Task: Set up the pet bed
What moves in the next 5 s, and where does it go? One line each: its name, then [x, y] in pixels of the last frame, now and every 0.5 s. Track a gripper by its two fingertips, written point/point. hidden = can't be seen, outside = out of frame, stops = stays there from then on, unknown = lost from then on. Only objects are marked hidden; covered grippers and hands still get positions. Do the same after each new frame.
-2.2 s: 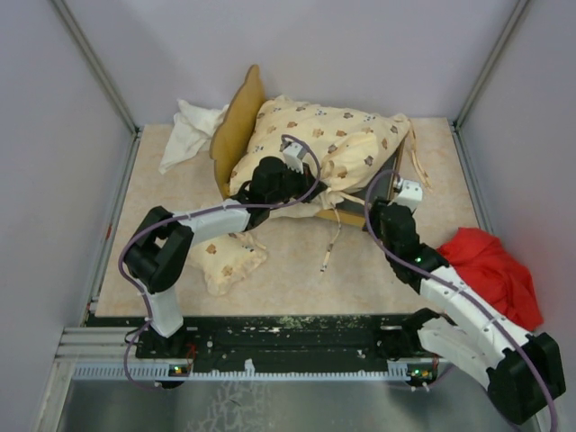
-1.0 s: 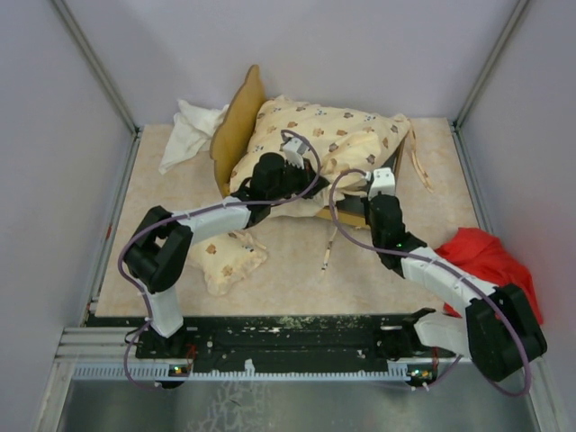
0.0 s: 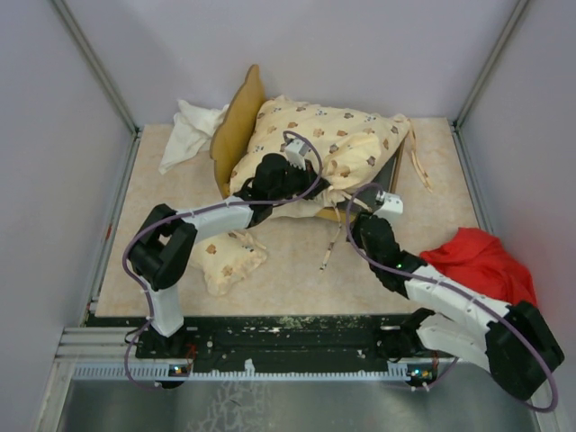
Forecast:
robot's left gripper: [328, 182]/[328, 182] [330, 180]/[330, 180] [334, 177]/[334, 177] [336, 176]/[336, 176] [336, 176]/[336, 176] [337, 175]/[337, 175] [344, 184]/[344, 184] [330, 215]/[334, 217] [335, 239]/[338, 242] [344, 242]/[348, 248] [352, 241]/[354, 243]
robot's right gripper: [352, 223]/[366, 226] [350, 223]/[364, 228] [354, 213]/[365, 219] [360, 215]/[368, 223] [360, 216]/[360, 216] [372, 221]/[372, 221] [365, 228]/[365, 228] [361, 242]/[361, 242] [363, 242]/[363, 242] [359, 236]/[359, 236] [357, 231]/[357, 231]

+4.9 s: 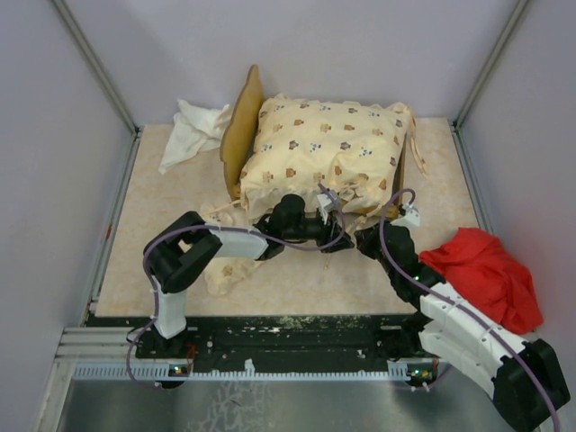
robot's left gripper: [351, 240]/[354, 245] [355, 236]/[358, 242] [353, 238]/[356, 243] [342, 227]/[342, 227] [345, 218]/[345, 218] [343, 216]/[343, 216] [344, 217]/[344, 217] [343, 218]/[343, 218] [344, 224]/[344, 224] [341, 230]/[341, 230] [341, 233]/[341, 233]
robot's right gripper: [357, 232]/[357, 232] [358, 231]/[358, 231] [358, 231]/[358, 231] [347, 225]/[356, 222] [349, 252]/[348, 240] [340, 254]/[333, 245] [332, 248]/[327, 243] [340, 240]/[340, 240] [364, 223]/[364, 223] [380, 227]/[380, 227] [390, 224]/[390, 224]

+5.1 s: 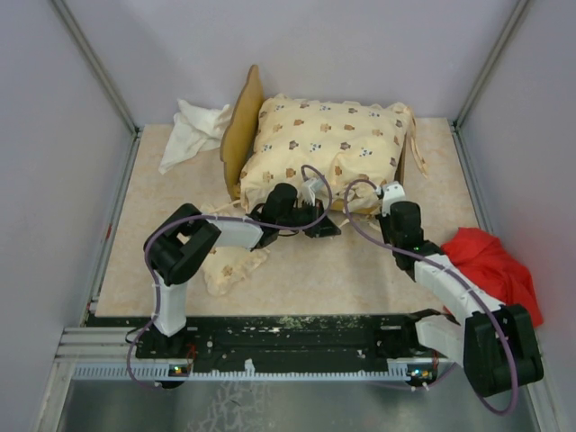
robot's left gripper: [341, 233]/[341, 233] [342, 234]/[342, 234] [342, 239]/[342, 239] [345, 218]/[349, 220] [360, 203]/[363, 206] [364, 205]/[368, 208] [365, 205]/[365, 205] [365, 203]/[365, 203] [366, 204]/[366, 204] [365, 204]/[365, 204] [344, 226]/[344, 226]
robot's right gripper: [391, 223]/[391, 223] [386, 220]/[386, 220] [383, 209]/[383, 209] [377, 203]/[377, 203] [373, 202]/[373, 202] [372, 202]/[372, 202] [363, 209]/[370, 203] [366, 225]/[380, 226] [357, 236]/[371, 239] [369, 232]/[369, 232] [397, 221]/[397, 222]

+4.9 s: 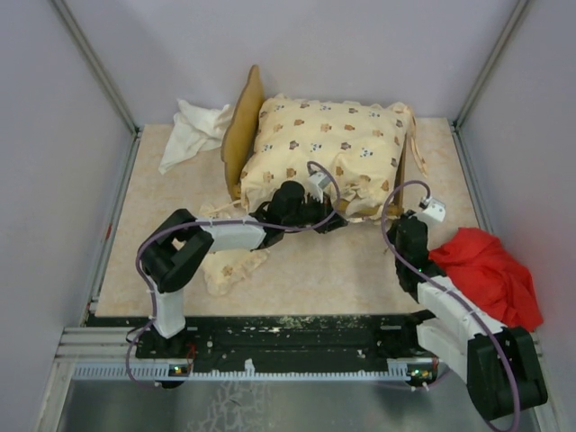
robot's left gripper: [347, 223]/[347, 223] [336, 229]/[336, 229] [321, 227]/[321, 227] [311, 226]/[311, 226] [309, 228]/[311, 229] [307, 215]/[318, 218] [298, 207]/[309, 209] [310, 210]/[321, 212] [308, 203]/[308, 203] [298, 208]/[298, 208] [292, 206]/[292, 206]
robot's right gripper: [396, 221]/[397, 221] [408, 218]/[408, 218] [410, 214]/[410, 214] [413, 211]/[413, 211] [414, 214]/[417, 215] [385, 208]/[393, 213] [355, 209]/[367, 219] [367, 209]/[367, 209] [386, 214]/[386, 214] [396, 219]/[396, 219] [402, 219]/[402, 219]

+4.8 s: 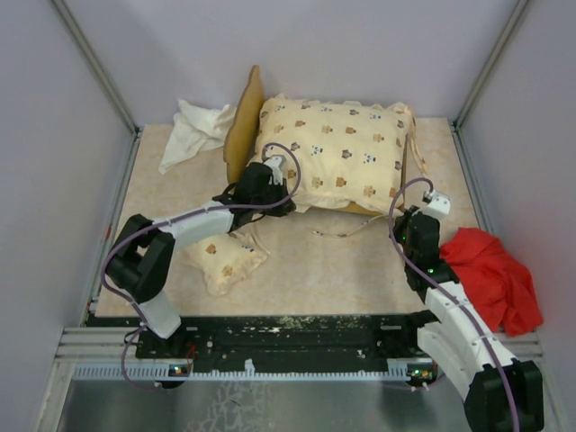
robot's left gripper: [294, 206]/[294, 206] [289, 200]/[289, 200] [289, 205]/[290, 206] [297, 207]/[303, 209] [303, 207]/[311, 209] [303, 197]/[309, 198] [301, 199]/[308, 200] [299, 199]/[305, 201] [299, 199]/[305, 200] [296, 203]/[302, 204] [294, 203]/[300, 204]
robot's right gripper: [400, 218]/[400, 218] [403, 219]/[403, 219] [395, 214]/[403, 217] [368, 218]/[378, 219] [340, 215]/[353, 214] [356, 198]/[369, 197] [358, 197]/[367, 195] [361, 198]/[371, 197] [365, 202]/[374, 200] [371, 199]/[371, 199] [370, 198]/[370, 198]

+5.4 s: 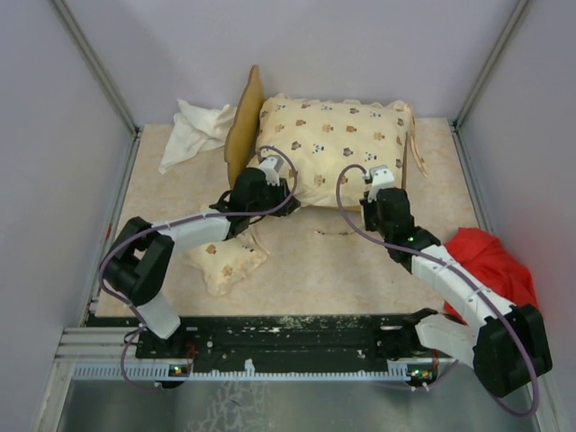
large cream paw-print cushion: [328, 156] [329, 157] [329, 157] [329, 157] [329, 157] [329, 157] [328, 158] [328, 158] [328, 158] [330, 161] [335, 166]
wooden pet bed frame: [315, 151] [315, 151] [315, 151] [315, 151] [315, 151] [315, 151] [315, 151] [315, 151] [315, 151] [318, 153] [325, 158]
robot's left gripper: [295, 202]/[299, 203] [293, 204]/[293, 204] [299, 209]/[306, 211] [297, 208]/[305, 209] [302, 203]/[302, 203] [293, 204]/[293, 204] [284, 208]/[294, 210] [253, 177]/[276, 180] [226, 172]/[245, 172] [230, 172]/[245, 172] [252, 165]/[256, 165]
robot's right gripper: [368, 209]/[368, 209] [375, 211]/[375, 211] [374, 209]/[374, 209] [374, 208]/[374, 208] [373, 210]/[373, 210] [386, 208]/[386, 208] [384, 202]/[399, 202] [404, 166]/[421, 169] [413, 169]/[423, 172] [400, 177]/[407, 179] [417, 196]/[418, 197]

